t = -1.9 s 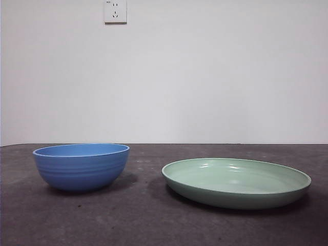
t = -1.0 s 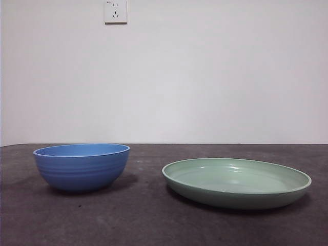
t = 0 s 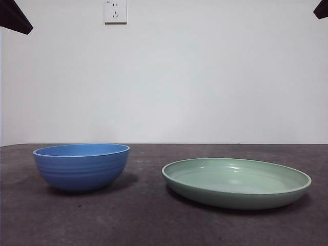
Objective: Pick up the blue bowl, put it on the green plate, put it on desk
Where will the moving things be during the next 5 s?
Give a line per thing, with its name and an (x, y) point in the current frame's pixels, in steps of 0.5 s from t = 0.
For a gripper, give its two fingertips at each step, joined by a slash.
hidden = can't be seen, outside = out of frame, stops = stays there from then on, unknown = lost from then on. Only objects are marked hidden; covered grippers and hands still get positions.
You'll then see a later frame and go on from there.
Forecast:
blue bowl: (81, 168) (81, 168) (81, 168) (81, 168) (80, 167) (91, 143) (146, 111) (220, 137) (235, 166) stops
left gripper: (28, 34)/(33, 28) (18, 46)/(44, 14) (8, 71)/(49, 30) (6, 129)/(54, 102) (24, 171)/(60, 154) (49, 144)/(59, 137) (104, 112)/(111, 107) (174, 137)/(182, 133) (190, 160)/(197, 159) (178, 128)/(209, 120) outside

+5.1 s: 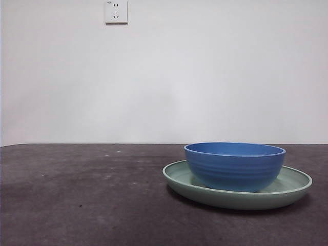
blue bowl: (234, 167) (234, 167) (234, 167) (234, 167) (234, 167) (234, 170) (201, 140) (143, 161) (140, 169) stops
green plate: (236, 183) (236, 183) (236, 183) (236, 183) (236, 183) (237, 188) (204, 158) (143, 179) (139, 187) stops
right gripper: outside outside (323, 85)/(327, 100) (300, 151)/(327, 164) (283, 175)/(314, 185) (286, 181)/(295, 183) (257, 149)/(264, 149) (204, 168)/(212, 168) (196, 173)/(215, 181) (229, 87)/(276, 103) outside

